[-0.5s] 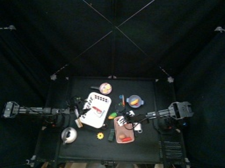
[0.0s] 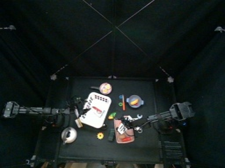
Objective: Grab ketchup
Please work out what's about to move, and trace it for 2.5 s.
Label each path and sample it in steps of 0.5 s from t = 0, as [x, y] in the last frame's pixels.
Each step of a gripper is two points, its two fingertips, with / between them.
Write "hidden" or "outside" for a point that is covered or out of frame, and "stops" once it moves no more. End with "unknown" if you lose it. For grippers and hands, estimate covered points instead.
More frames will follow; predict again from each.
robot's right gripper: [116, 129]/[121, 123] [123, 139]/[125, 131] [122, 140]/[125, 132] [125, 143]/[127, 135] [126, 142]/[128, 134] [126, 141]/[128, 134]

